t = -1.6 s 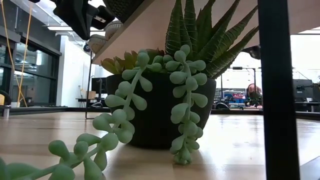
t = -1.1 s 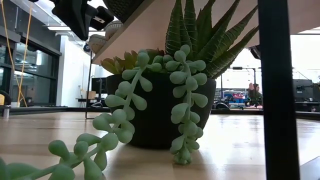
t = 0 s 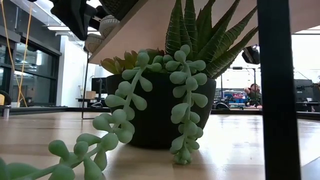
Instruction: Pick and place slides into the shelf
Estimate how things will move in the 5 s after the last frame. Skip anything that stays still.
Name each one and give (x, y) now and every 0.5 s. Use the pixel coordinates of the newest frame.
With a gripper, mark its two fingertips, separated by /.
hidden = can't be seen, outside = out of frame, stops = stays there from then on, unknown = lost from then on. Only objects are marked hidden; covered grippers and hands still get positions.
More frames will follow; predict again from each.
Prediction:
left gripper: (84, 40)/(109, 21) (81, 42)/(107, 18) (73, 26)/(101, 14) (63, 1)/(93, 10) outside outside outside outside outside outside outside
right gripper: (243, 49)/(253, 63) (245, 48)/(255, 57) (247, 47)/(257, 53) (247, 48)/(257, 51) (247, 48)/(256, 52) (245, 49)/(255, 56) (244, 49)/(253, 60) (243, 50)/(252, 61) (241, 50)/(251, 60) stops

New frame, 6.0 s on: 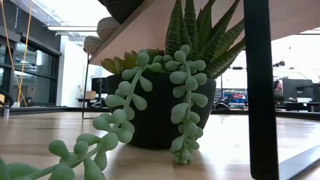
black slide: (126, 4) (132, 6) (139, 8) stops
beige slide: (110, 29) (114, 31) (119, 33) stops
beige slide: (95, 46) (98, 46) (103, 48) stops
left gripper: outside outside outside outside outside outside outside (89, 7)/(71, 27) (81, 25)/(64, 48) (77, 32)/(63, 55) (74, 33)/(62, 57)
right gripper: (243, 46)/(254, 54) (246, 50)/(256, 56) outside outside outside outside outside outside (263, 45)/(278, 61) (258, 53)/(274, 67) (254, 57)/(271, 71)

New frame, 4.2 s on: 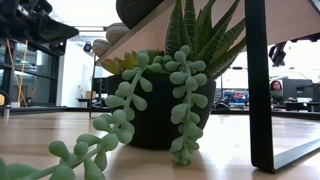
left gripper: (79, 31)/(63, 55) (76, 32)/(62, 56) (75, 37)/(63, 59) (76, 44)/(63, 64) (73, 46)/(61, 68) (76, 47)/(64, 62) (80, 42)/(66, 55) (79, 45)/(66, 57) (77, 50)/(66, 60) stops
right gripper: (261, 51)/(276, 65) (257, 55)/(273, 68) (253, 60)/(270, 73) (252, 65)/(269, 77) (251, 67)/(268, 80) (251, 67)/(268, 80) (251, 68)/(268, 80) (251, 68)/(269, 82) stops

